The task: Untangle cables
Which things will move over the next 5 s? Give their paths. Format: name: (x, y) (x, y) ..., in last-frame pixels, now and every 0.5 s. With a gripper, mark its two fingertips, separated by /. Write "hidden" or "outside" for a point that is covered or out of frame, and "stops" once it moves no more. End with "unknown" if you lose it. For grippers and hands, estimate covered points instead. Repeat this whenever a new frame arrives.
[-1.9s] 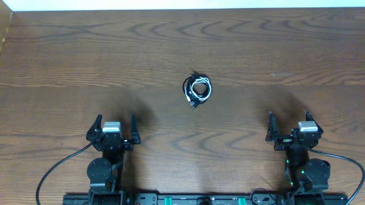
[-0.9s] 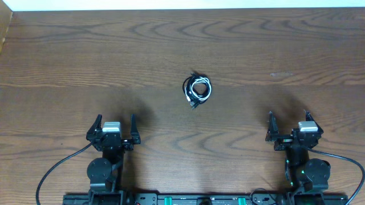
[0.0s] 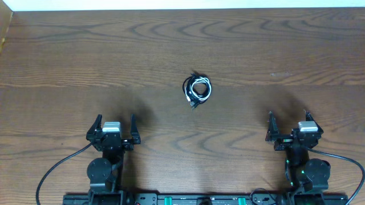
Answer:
white cable: (199, 89) (199, 89) (199, 89) (199, 89) (199, 89) (199, 89) (199, 89) (199, 89) (200, 88) (213, 82) (226, 83)
long black cable: (197, 89) (197, 89) (197, 89) (197, 89) (197, 89) (197, 89) (197, 89) (197, 89) (198, 89) (211, 88) (222, 93)
short black cable: (197, 90) (197, 90) (197, 90) (197, 90) (197, 90) (197, 90) (197, 90) (197, 90) (198, 91) (212, 91) (222, 96)
robot's left gripper: (103, 115)/(133, 116) (103, 115)/(133, 116) (129, 111)/(156, 122) (127, 99)/(157, 117) (134, 77)/(160, 82) (166, 94)/(188, 94) (179, 84)/(195, 82) (192, 87)/(197, 86) (203, 84)/(204, 84) (215, 72)/(216, 72) (233, 74)/(233, 74)
robot's right gripper: (272, 115)/(305, 113) (272, 115)/(305, 113) (257, 119)/(284, 109) (265, 120)/(292, 106) (260, 102)/(291, 91) (226, 100)/(240, 93) (223, 98)/(238, 96) (222, 98)/(239, 96) (221, 98)/(240, 96) (228, 96)/(251, 96) (229, 90)/(253, 92)

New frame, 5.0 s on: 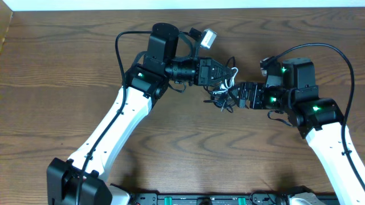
white cable: (226, 83) (228, 83) (234, 86) (215, 96) (207, 104) (205, 107) (207, 108) (207, 108) (207, 108) (208, 108) (215, 101)
long black cable: (222, 93) (225, 95) (231, 95) (224, 102) (215, 105) (215, 105) (215, 106) stops
short black cable: (222, 96) (225, 96) (230, 96) (221, 100) (214, 102) (214, 103) (215, 104) (215, 104) (215, 104) (216, 104) (219, 104)
robot's left gripper: (233, 74)/(233, 74) (233, 74)/(234, 74) (234, 72)/(234, 72) (202, 85)/(203, 84) (183, 88)/(200, 84) (178, 98)/(196, 96) (193, 105)/(194, 105) (185, 102)/(202, 105) (190, 99)/(205, 102) (203, 104)/(204, 104) (221, 87)/(222, 87)
robot's right gripper: (229, 90)/(253, 92) (234, 78)/(256, 84) (241, 89)/(241, 89) (252, 82)/(252, 82) (244, 83)/(261, 87) (235, 89)/(252, 95) (226, 93)/(243, 98) (223, 92)/(241, 96) (223, 92)/(241, 96) (223, 92)/(241, 97) (219, 89)/(236, 92)

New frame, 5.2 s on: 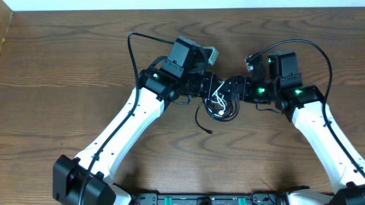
white cable: (218, 98) (215, 100) (215, 101) (215, 101) (218, 97) (223, 86) (234, 58) (235, 72) (242, 57) (248, 53) (251, 48)
long black cable: (219, 107) (218, 106) (218, 106) (217, 106) (217, 105) (220, 98) (232, 76) (231, 103) stops
short black cable: (220, 104) (218, 104) (218, 104) (218, 104) (218, 103) (222, 96) (234, 76) (232, 100) stops
robot's left gripper: (218, 87)/(219, 87) (209, 87)/(210, 87) (209, 88)/(211, 88) (210, 88)/(212, 88) (209, 88)/(214, 88) (193, 94)/(210, 95) (190, 93)/(212, 94) (192, 98)/(213, 99) (193, 99)/(214, 99) (197, 94)/(218, 96) (193, 67)/(216, 75)
robot's right gripper: (218, 87)/(234, 91) (214, 83)/(223, 84) (216, 82)/(225, 86) (215, 85)/(216, 86) (224, 91)/(224, 91) (227, 56)/(227, 56) (244, 21)/(244, 21) (239, 22)/(239, 22) outside outside outside

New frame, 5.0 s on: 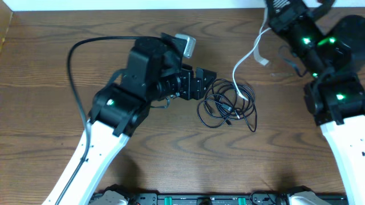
white cable: (254, 48) (217, 37) (208, 63) (199, 69) (196, 71) (195, 73) (194, 74) (181, 61) (166, 47) (157, 35) (158, 26)
robot's left gripper: (193, 68)/(216, 76) (197, 51)/(220, 61) (200, 44)/(222, 54) (204, 46)/(218, 53) (204, 47)/(217, 54) (207, 49)/(214, 52) (211, 46)/(212, 47) (211, 32)/(212, 33) outside outside outside
robot's right gripper: outside (228, 5)/(228, 5) (207, 19)/(207, 19) (203, 29)/(203, 29) (201, 27)/(201, 27) (199, 32)/(199, 32) (209, 31)/(209, 31) (234, 24)/(238, 37) (236, 38)/(245, 48) (237, 46)/(249, 52) (251, 47)/(268, 55)

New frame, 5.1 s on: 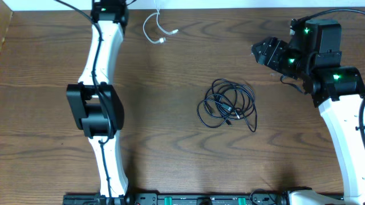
white cable: (158, 24) (132, 29) (111, 33) (111, 33) (111, 33) (112, 33) (112, 33) (112, 33) (113, 33) (112, 32) (108, 31)
robot's left gripper: outside (62, 9)/(70, 2) (32, 32)/(45, 20) (88, 31)/(104, 19) (81, 36)/(96, 23) (85, 35)/(91, 30) (83, 41)/(92, 32) (84, 39)/(92, 33) (87, 37)/(92, 32) (90, 35)/(91, 34) (76, 11)/(77, 11)
robot's right gripper: (255, 47)/(272, 56) (258, 45)/(276, 53) (258, 46)/(276, 55) (252, 55)/(269, 64) stops

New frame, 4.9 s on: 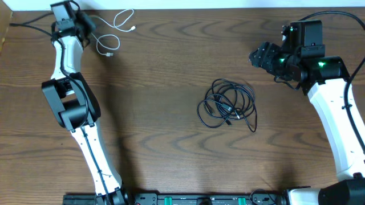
white cable: (111, 31) (97, 31) (83, 30) (71, 30) stops
long black cable: (229, 104) (229, 104) (229, 104) (229, 104) (229, 104) (229, 104) (229, 104) (229, 104) (229, 104) (231, 100) (238, 92)
short black cable: (232, 101) (232, 101) (232, 101) (232, 101) (232, 101) (232, 101) (232, 101) (232, 101) (233, 101) (243, 81) (274, 31)
robot's left gripper: (83, 21)/(84, 20) (44, 4)/(47, 1) (45, 19)/(61, 7) (116, 47)/(132, 32) (154, 74)/(176, 68) (136, 70)/(164, 68) (137, 97)/(164, 95) (140, 106)/(166, 103) stops
robot's right gripper: (252, 55)/(269, 64) (253, 54)/(270, 63) (252, 54)/(271, 64) (249, 70)/(276, 79) (248, 91)/(275, 96) (245, 93)/(271, 98) (245, 88)/(271, 92) (241, 99)/(259, 99) (249, 101)/(253, 101) (255, 61)/(255, 61) outside

